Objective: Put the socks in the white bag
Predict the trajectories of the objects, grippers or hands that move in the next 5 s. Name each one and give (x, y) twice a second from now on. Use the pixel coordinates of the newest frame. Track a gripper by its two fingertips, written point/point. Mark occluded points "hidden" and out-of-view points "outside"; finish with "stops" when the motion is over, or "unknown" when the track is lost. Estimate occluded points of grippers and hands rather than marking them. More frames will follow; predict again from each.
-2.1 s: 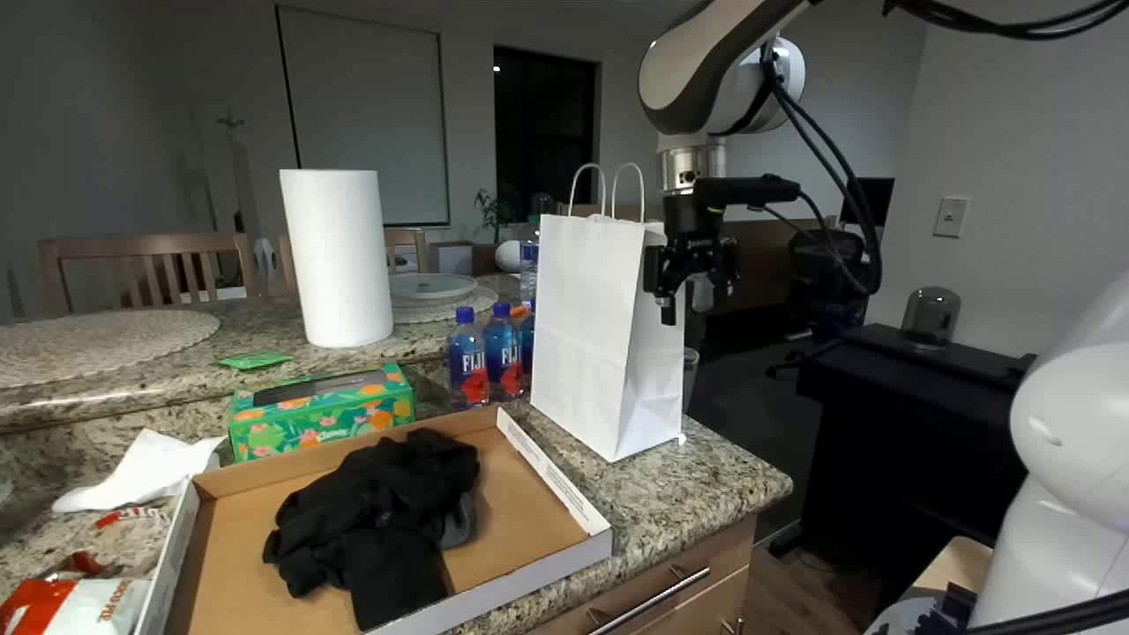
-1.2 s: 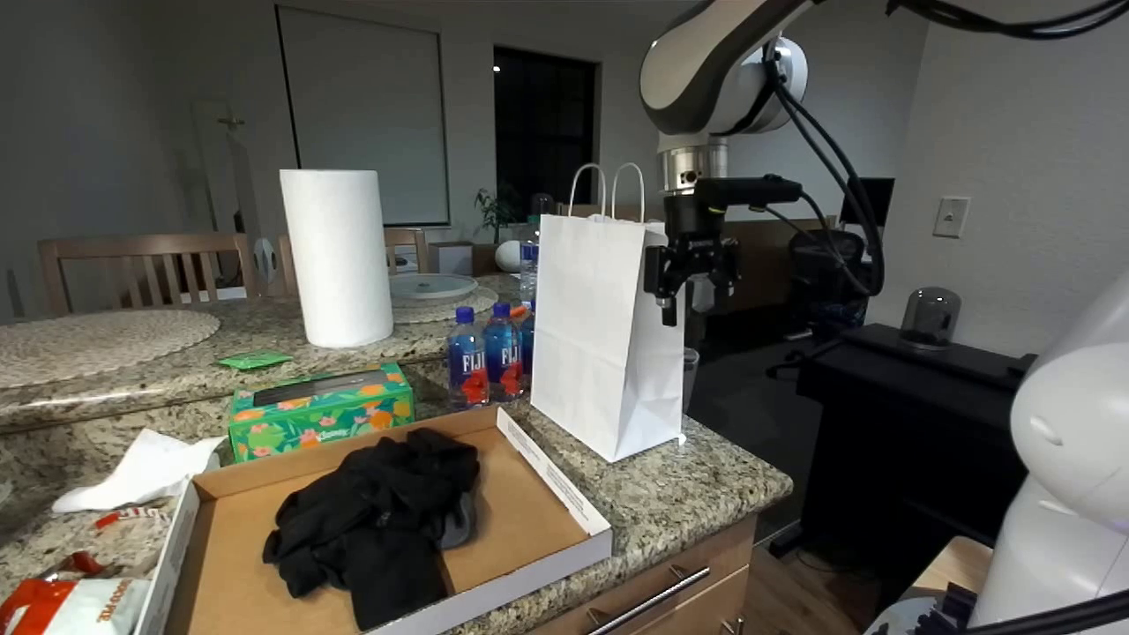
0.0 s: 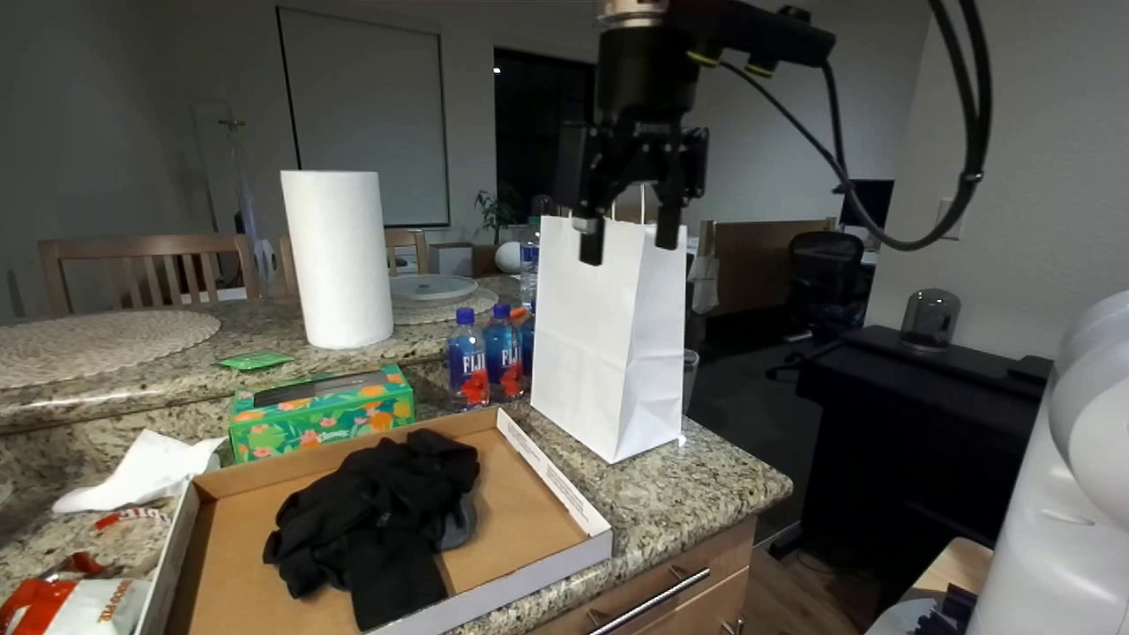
black sock: (392, 557) (392, 557) (392, 557) (392, 557) (392, 557) (392, 557) (392, 557) (388, 555) (380, 549) (371, 543) (355, 461)
gripper: (665, 248)/(596, 262) (481, 286)/(394, 299) (439, 340)/(348, 357) (434, 357)/(342, 379) (442, 411)/(363, 452) (456, 453)/(382, 486) (422, 474)/(342, 507) (426, 505)/(373, 530) (392, 510)/(375, 518) (389, 486)/(379, 491) (380, 396)/(370, 400)

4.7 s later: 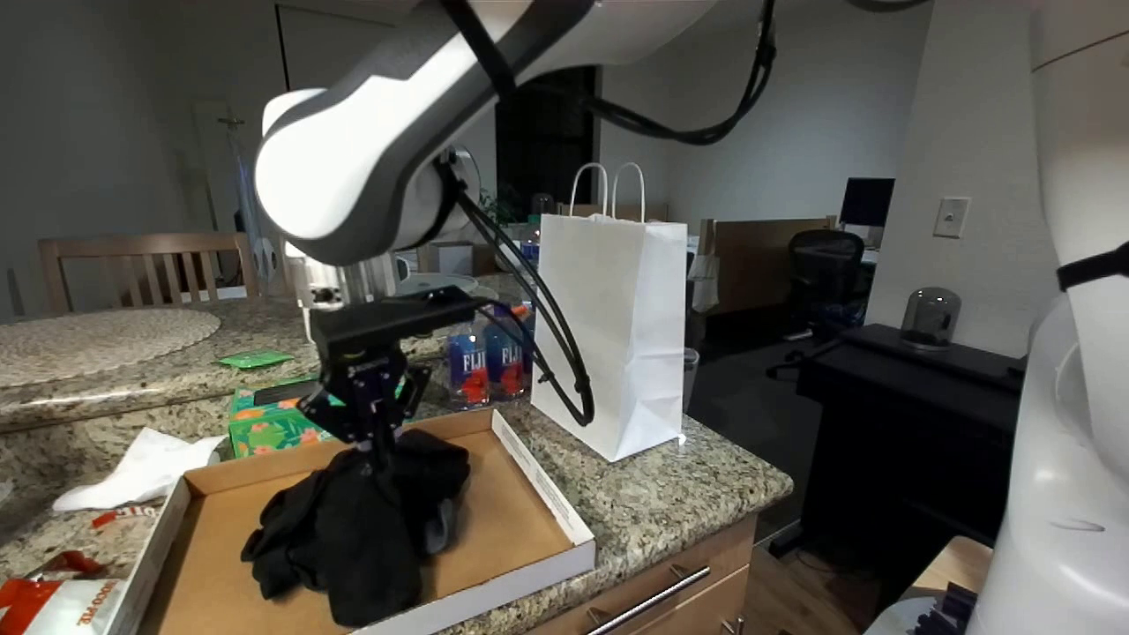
black sock: (369, 542) (349, 420) (333, 296) (400, 205) (466, 113) (487, 80) (556, 78) (624, 81) (608, 93) (583, 83) (598, 90)
gripper: (390, 464)/(380, 469) (374, 356)/(363, 360) (363, 232)/(352, 233) (436, 103)/(425, 103) (490, 46)/(479, 45) (513, 18)/(503, 18) outside (648, 32)/(639, 34) (618, 44)/(610, 47) (600, 27)/(591, 30) (612, 37)/(604, 40)

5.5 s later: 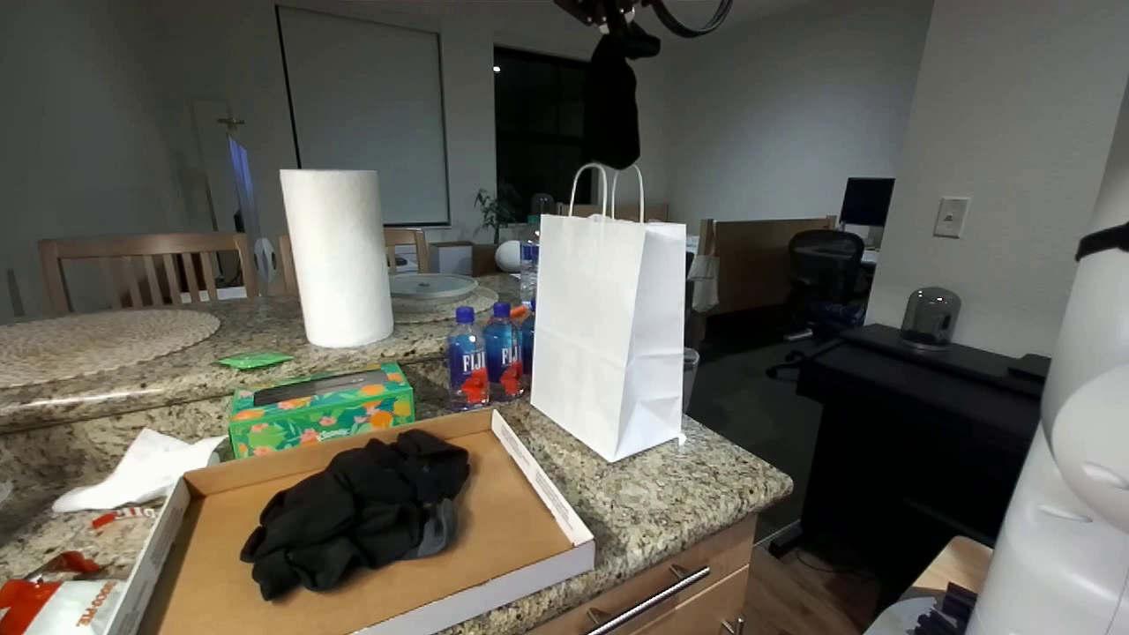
black sock: (612, 97) (595, 128) (566, 162) (581, 197) (595, 215) (598, 220) hidden hidden hidden hidden hidden
gripper: (630, 44)/(622, 48) (614, 80)/(606, 84) (583, 116)/(575, 120) (605, 160)/(598, 163) (617, 175)/(609, 178) (621, 176)/(609, 180) (640, 162)/(601, 175) (631, 105)/(572, 116) (542, 43)/(467, 39) (536, 45)/(462, 41) (557, 23)/(486, 19)

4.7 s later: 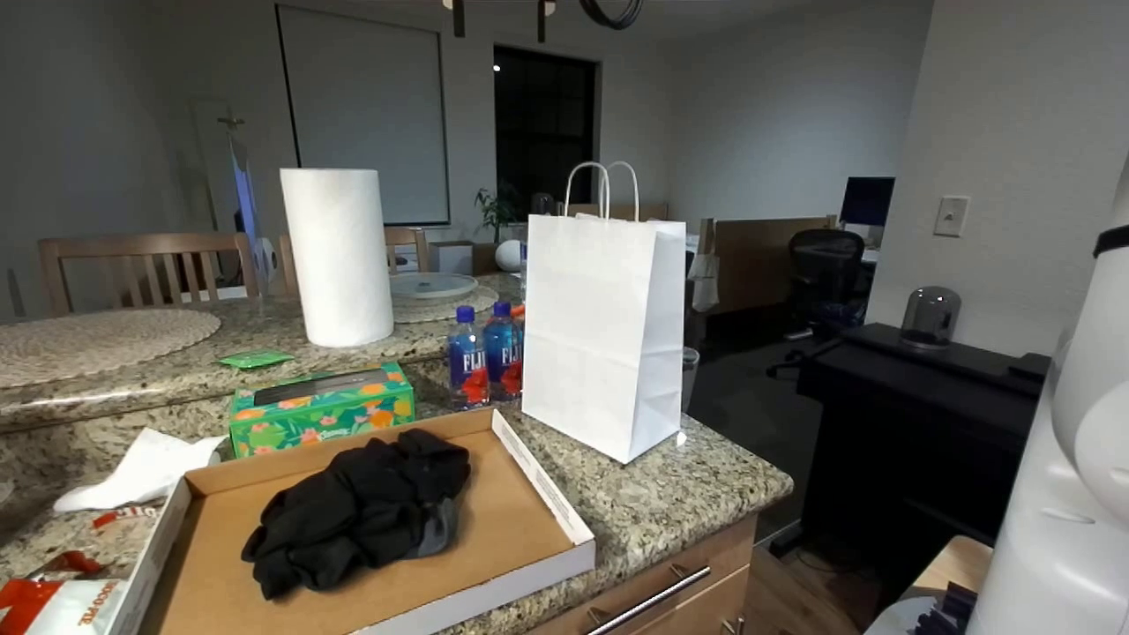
crumpled black sock: (335, 496) (335, 496) (335, 496) (335, 496) (335, 496) (335, 496) (335, 496) (334, 501) (333, 501) (344, 490) (348, 391)
gripper: (541, 43)/(468, 39) (538, 34)/(463, 29) (443, 129)/(353, 125) (423, 169)/(328, 169) (393, 220)/(295, 218) (390, 376)/(298, 388) (395, 466)/(309, 484) (393, 492)/(316, 510) (360, 506)/(320, 516) (355, 484)/(342, 488) (350, 386)/(337, 389)

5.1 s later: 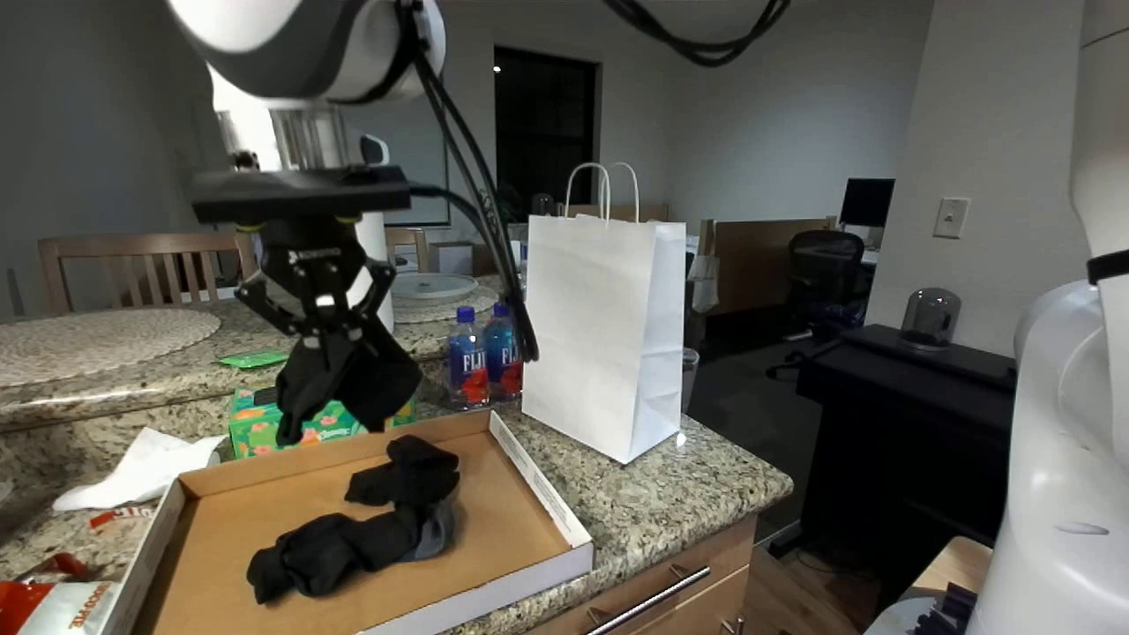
crumpled black sock: (348, 376) (381, 230) (484, 125) (570, 67) (575, 65) (607, 123) (620, 140) (633, 154) (646, 167) (657, 171) (660, 167)
gripper: (349, 367)/(335, 370) (382, 213)/(367, 215) (494, 100)/(482, 101) (580, 45)/(569, 45) (582, 47)/(571, 47) (609, 101)/(599, 102) (621, 130)/(612, 129) (643, 129)/(634, 128) (652, 153)/(643, 152) (663, 159)/(654, 158) (669, 153)/(661, 152)

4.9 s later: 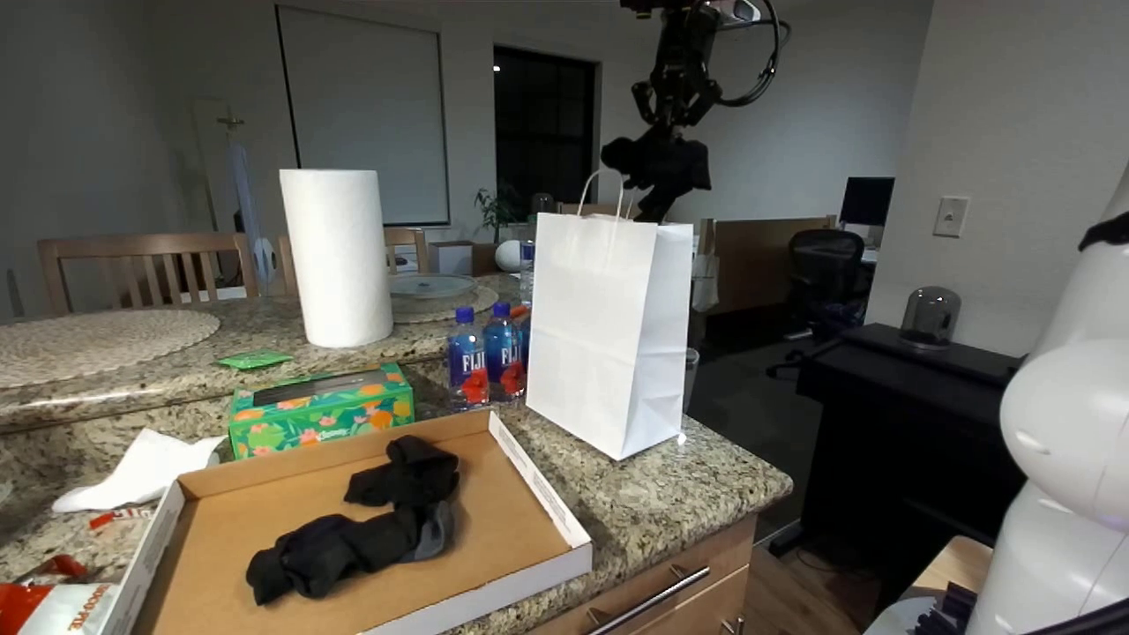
gripper: (666, 156)/(658, 156) (668, 144)/(660, 144) (663, 143)/(655, 142) (655, 151)/(647, 151) (655, 162)/(648, 163) (655, 156)/(648, 158) (632, 154)/(625, 156) (641, 160)/(615, 170) (651, 135)/(602, 154) (649, 67)/(588, 81) (593, 5)/(518, 11)

